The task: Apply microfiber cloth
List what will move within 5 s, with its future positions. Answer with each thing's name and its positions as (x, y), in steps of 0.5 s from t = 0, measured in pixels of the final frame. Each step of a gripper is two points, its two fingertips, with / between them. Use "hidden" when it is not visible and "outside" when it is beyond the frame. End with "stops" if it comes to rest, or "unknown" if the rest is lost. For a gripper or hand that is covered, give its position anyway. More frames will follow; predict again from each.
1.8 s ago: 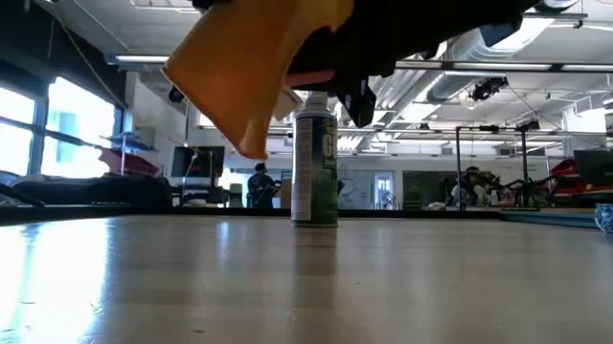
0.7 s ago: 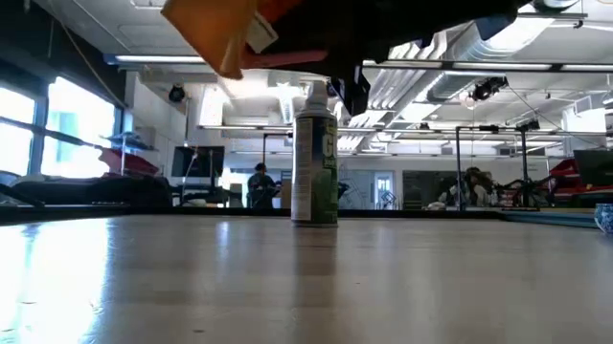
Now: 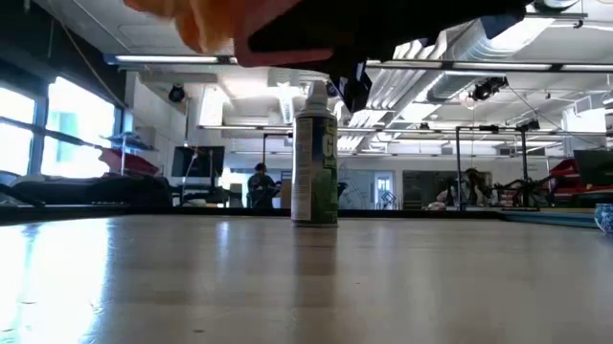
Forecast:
orange microfiber cloth: (192, 6) (129, 53) (145, 53) (160, 53) (170, 49) (111, 44) (121, 43) (141, 38) (96, 30) (105, 23) (118, 16)
smartphone with pink case: (285, 29) hidden hidden (261, 21) (278, 26) (267, 19) (257, 19) (251, 18) (238, 12) (242, 4) (221, 1)
right gripper: (248, 43)/(257, 24) outside outside (257, 59)/(263, 40) (267, 71)/(273, 52) (258, 62)/(266, 43) (253, 66)/(260, 46) (249, 71)/(255, 50) (246, 58)/(252, 39) (240, 42)/(246, 24) (224, 25)/(231, 8)

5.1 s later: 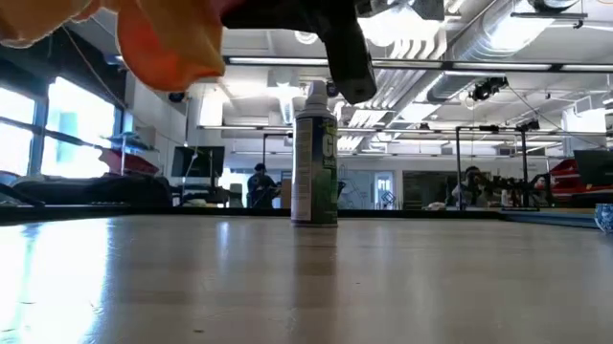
orange microfiber cloth: (120, 14) (116, 19) (113, 23) (114, 27) (130, 29) (126, 29) (94, 21) (87, 9) (109, 51) (135, 128) (138, 197)
right gripper: (220, 21)/(228, 5) (223, 24)/(230, 7) (226, 28)/(233, 10) (227, 27)/(234, 9) (225, 13)/(232, 1) (224, 22)/(231, 5) (227, 27)/(234, 8) (227, 16)/(235, 4) (228, 6)/(235, 0) (230, 4)/(237, 0) outside

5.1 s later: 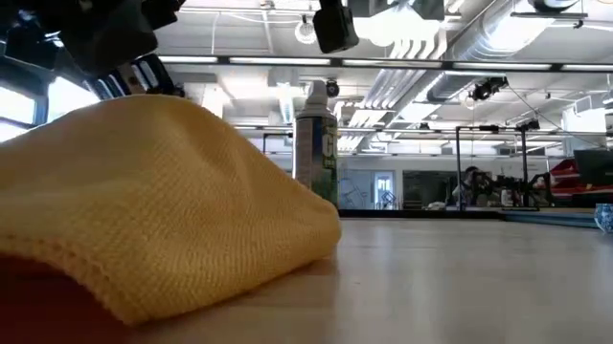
orange microfiber cloth: (139, 210) (139, 210) (139, 210) (139, 210) (139, 210) (138, 212) (136, 217) (134, 222) (216, 135) (299, 49) (344, 20)
smartphone with pink case: hidden hidden (222, 1) hidden hidden hidden hidden (230, 43) hidden hidden hidden
left gripper: outside outside outside outside outside outside outside (235, 55)/(232, 40) (217, 34)/(213, 23) (199, 12)/(194, 7) (214, 17)/(210, 8)
right gripper: outside outside (238, 6)/(244, 0) (241, 10)/(248, 0) outside outside outside (118, 146)/(148, 143) outside outside outside

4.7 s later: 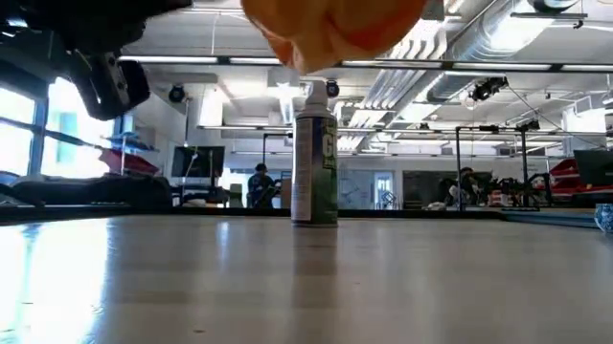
orange microfiber cloth: (331, 14) (353, 23) (360, 30) (346, 35) (340, 43) (340, 49) (336, 46) (329, 41) (323, 37) (317, 33) (311, 29)
smartphone with pink case: hidden hidden (250, 24) (248, 49) (259, 59) (264, 63) (262, 65) stops
left gripper: (192, 4)/(187, 0) (229, 27)/(226, 13) (249, 54)/(248, 32) (242, 87)/(244, 60) (252, 103)/(253, 72) (257, 106)/(258, 75) (254, 107)/(254, 75) (253, 107)/(250, 73) (251, 108)/(247, 73) stops
right gripper: outside outside outside (343, 33)/(321, 21) (349, 42)/(327, 28) (356, 50)/(333, 36) (354, 50)/(331, 37) (346, 47)/(325, 34) (342, 42)/(320, 29) (339, 35)/(316, 23) (335, 29)/(311, 17)

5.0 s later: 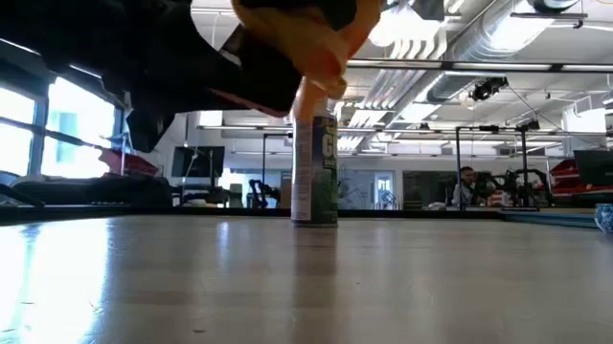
orange microfiber cloth: (311, 29) (317, 35) (329, 36) (339, 33) (336, 40) (334, 49) (347, 36) (394, 37) (441, 38) (421, 53) (392, 32)
smartphone with pink case: (259, 65) (260, 67) (262, 62) (262, 51) (261, 50) (263, 50) (268, 46) (285, 25) (302, 5) (354, 11) (333, 6)
left gripper: (248, 109)/(243, 73) (252, 110)/(249, 76) (256, 105)/(253, 72) (258, 96)/(255, 63) (260, 93)/(257, 63) (262, 92)/(259, 61) (265, 88)/(261, 57) (283, 57)/(276, 33) (302, 26)/(292, 10) (311, 50)/(306, 33) (307, 28)/(301, 14)
right gripper: (335, 29)/(311, 17) (331, 40)/(309, 27) (340, 37)/(319, 25) (356, 22)/(335, 11) outside (353, 36)/(331, 24) (352, 43)/(331, 29) outside outside outside outside

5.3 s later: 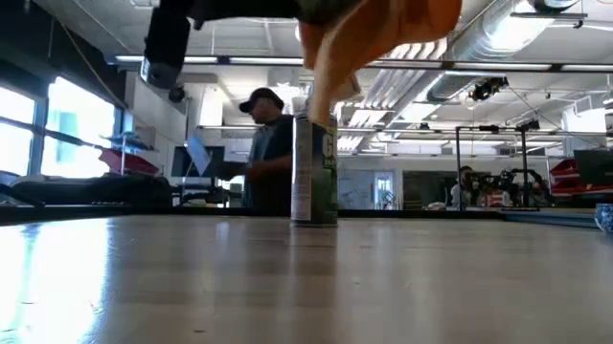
orange microfiber cloth: (374, 19) (335, 5) (362, 2) hidden (331, 9) (331, 5) (332, 2) hidden (393, 19) (375, 94) (324, 179)
smartphone with pink case: (321, 2) hidden hidden hidden hidden hidden hidden hidden (177, 2) (170, 37) (143, 101)
left gripper: (305, 15)/(298, 3) outside outside outside outside outside outside outside outside (141, 51)/(138, 40) (116, 127)/(119, 115)

